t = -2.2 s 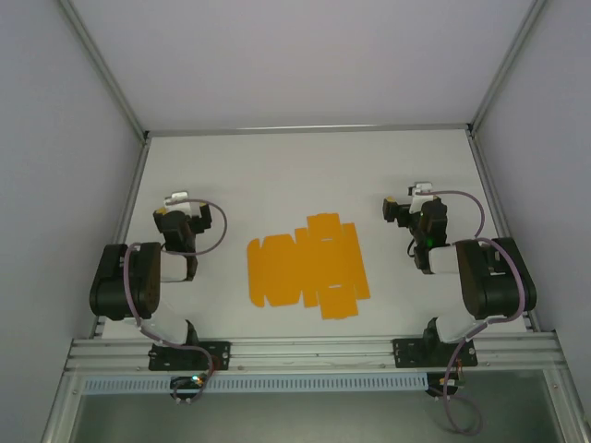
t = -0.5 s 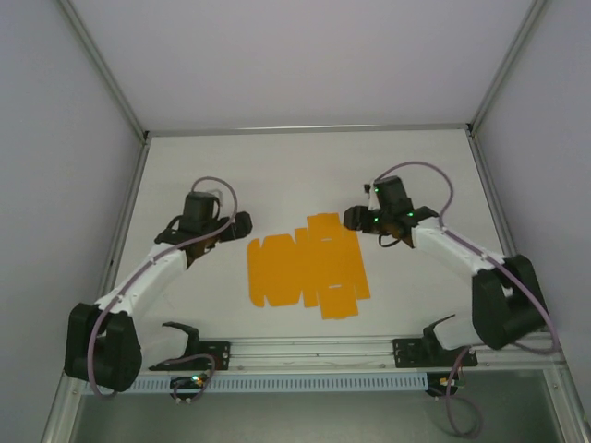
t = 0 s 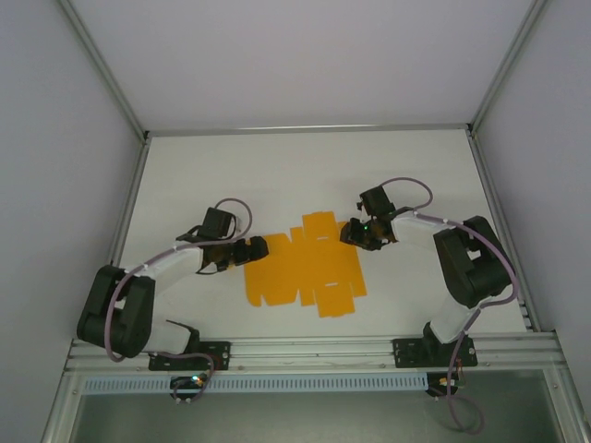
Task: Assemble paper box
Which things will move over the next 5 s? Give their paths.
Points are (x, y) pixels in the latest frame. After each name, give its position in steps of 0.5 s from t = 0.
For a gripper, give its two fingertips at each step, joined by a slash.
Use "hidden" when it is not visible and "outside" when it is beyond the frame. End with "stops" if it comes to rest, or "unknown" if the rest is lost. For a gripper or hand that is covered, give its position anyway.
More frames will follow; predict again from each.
orange paper box blank: (305, 264) (301, 259) (309, 251) (308, 244) (304, 237) (308, 217) (312, 197) (311, 206) (316, 224) (316, 231) (315, 236)
robot's left gripper: (240, 258)/(266, 249) (244, 256)/(266, 247) (251, 235)/(268, 228) (273, 227)/(278, 225) (269, 216)/(269, 216) (265, 190)/(265, 191) (261, 191)/(261, 191) (272, 202)/(272, 202) (250, 236)/(270, 232) (238, 232)/(266, 223) (276, 185)/(288, 176)
robot's right gripper: (345, 240)/(354, 243) (343, 238)/(350, 241) (349, 232)/(356, 235) (345, 233)/(352, 236) (360, 226)/(377, 232) (374, 203)/(382, 202) (369, 201)/(369, 201) (358, 208)/(358, 208) (349, 205)/(350, 205) (330, 202)/(331, 201) (320, 200)/(320, 199)

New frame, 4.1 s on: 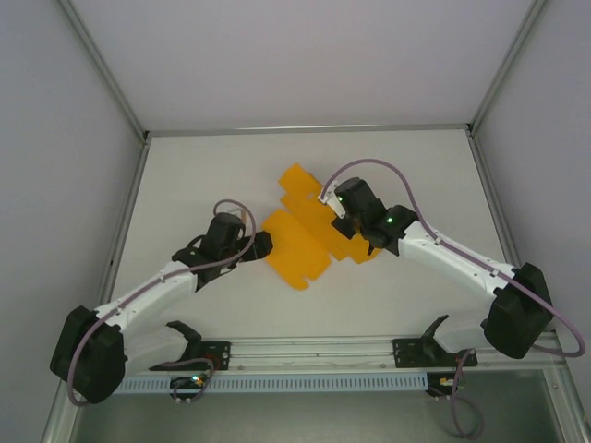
orange paper box blank: (317, 228) (316, 232) (315, 237) (313, 240) (308, 236) (302, 232) (299, 233) (298, 232) (298, 231) (299, 235) (300, 241)
robot's left gripper: (245, 242)/(268, 237) (238, 219)/(264, 209) (283, 189)/(294, 181) (289, 201)/(299, 194) (299, 193)/(305, 185) (298, 191)/(303, 183) (238, 219)/(262, 213) (259, 222)/(271, 224) (269, 220)/(272, 221) (276, 220)/(279, 221) (286, 220)/(294, 226)
robot's right gripper: (344, 208)/(345, 208) (329, 203)/(329, 203) (320, 199)/(320, 199) (320, 196)/(320, 196) (321, 196)/(321, 195) (321, 196)/(321, 196) (329, 191)/(329, 191) (324, 196)/(324, 196) (325, 197)/(325, 196) (321, 200)/(322, 200) (326, 202)/(326, 201)

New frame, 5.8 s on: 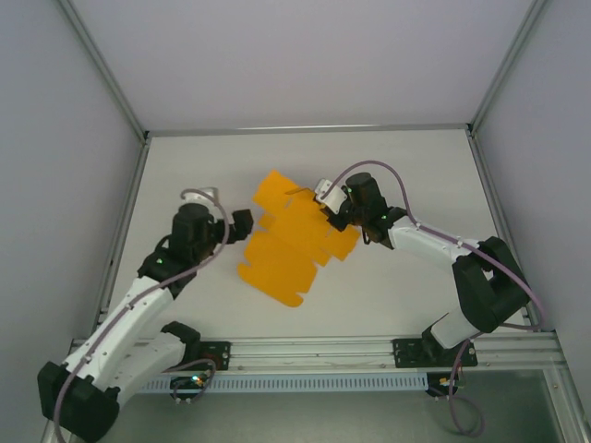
orange paper box blank: (295, 236) (297, 236) (300, 234) (300, 233) (299, 236) (295, 237) (292, 239) (296, 241) (294, 247) (308, 268) (307, 261)
robot's left gripper: (214, 214)/(246, 210) (240, 220)/(262, 218) (267, 222)/(280, 223) (269, 222)/(279, 221) (248, 217)/(274, 221) (258, 224)/(276, 230) (265, 221)/(274, 223) (274, 222)/(276, 223) (268, 227)/(275, 227) (242, 241)/(254, 237) (259, 225)/(269, 223)
robot's right gripper: (324, 203)/(324, 203) (324, 204)/(324, 203) (326, 201)/(327, 200) (324, 202)/(324, 202) (324, 203)/(324, 203) (317, 200)/(317, 200) (318, 205)/(318, 205) (319, 207)/(320, 206) (310, 221)/(310, 220) (311, 225)/(311, 224) (307, 218)/(307, 217)

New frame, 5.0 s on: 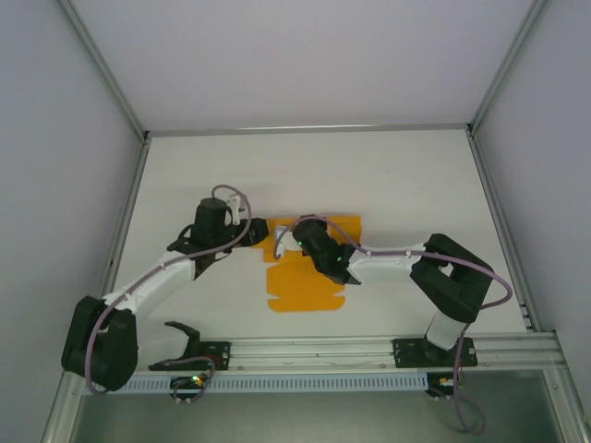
orange paper box blank: (307, 261) (311, 265) (312, 266) (312, 267) (309, 268) (306, 267) (308, 265) (315, 253) (317, 236) (312, 227) (312, 230)
robot's left gripper: (258, 225)/(269, 223) (274, 221)/(285, 225) (283, 221)/(288, 223) (278, 216)/(291, 222) (279, 221)/(287, 227) (277, 225)/(277, 225) (278, 222)/(279, 222) (278, 219)/(278, 219) (237, 216)/(267, 218) (245, 219)/(266, 210) (260, 213)/(260, 213)
robot's right gripper: (307, 218)/(307, 217) (313, 220)/(313, 220) (317, 221)/(317, 220) (319, 220)/(319, 220) (317, 221)/(317, 221) (317, 222)/(318, 218) (324, 218)/(324, 217) (326, 215)/(326, 215) (332, 195)/(332, 194) (326, 188)/(326, 188) (325, 196)/(325, 196)

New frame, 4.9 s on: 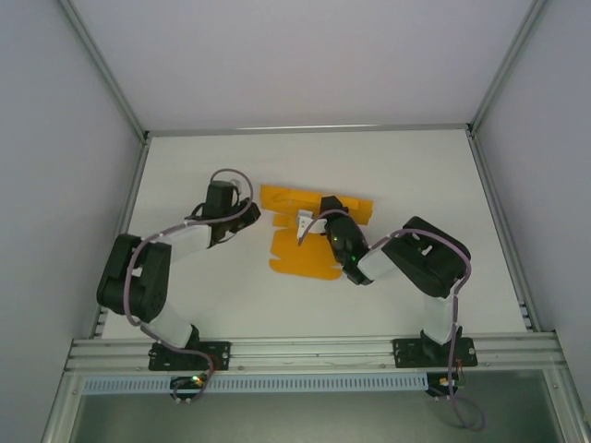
orange paper box blank: (312, 230) (312, 232) (314, 233) (314, 235) (312, 237) (312, 244) (313, 250) (312, 246) stops
robot's left gripper: (258, 209)/(259, 208) (286, 218)/(286, 218) (297, 217)/(297, 217) (290, 221)/(295, 220) (259, 201)/(270, 199) (266, 206)/(274, 204) (284, 212)/(290, 212) (295, 210)/(302, 209) (227, 197)/(253, 199) (257, 195)/(269, 203) (268, 209)/(270, 210)
robot's right gripper: (326, 195)/(326, 195) (325, 197)/(325, 196) (328, 199)/(328, 199) (328, 200)/(328, 200) (325, 197)/(325, 196) (325, 212)/(325, 212) (324, 210)/(324, 210) (328, 208)/(328, 208) (324, 205)/(324, 205) stops

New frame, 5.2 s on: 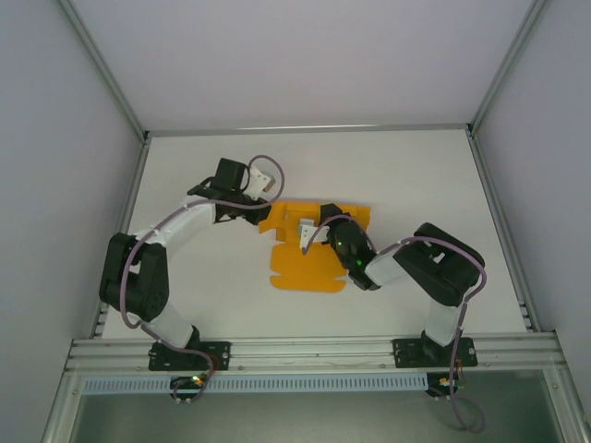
orange paper box blank: (312, 243) (307, 236) (310, 232) (314, 235) (315, 238) (313, 237) (313, 240) (314, 243) (317, 243) (327, 245) (326, 234)
robot's left gripper: (268, 206)/(270, 207) (259, 207)/(259, 207) (269, 211)/(270, 212) (272, 214)/(272, 214) (275, 215)/(275, 216) (278, 208)/(278, 208) (262, 207)/(288, 209) (195, 213)/(224, 200) (268, 205)/(283, 208) (281, 231)/(293, 236) (275, 209)/(287, 214)
robot's right gripper: (323, 205)/(323, 204) (334, 202)/(335, 199) (335, 196)/(336, 195) (338, 198)/(341, 188) (340, 198)/(341, 194) (338, 199)/(338, 199) (343, 206)/(343, 206) (341, 205)/(341, 205) (340, 201)/(340, 201) (346, 213)/(346, 212) (344, 188)/(344, 188)

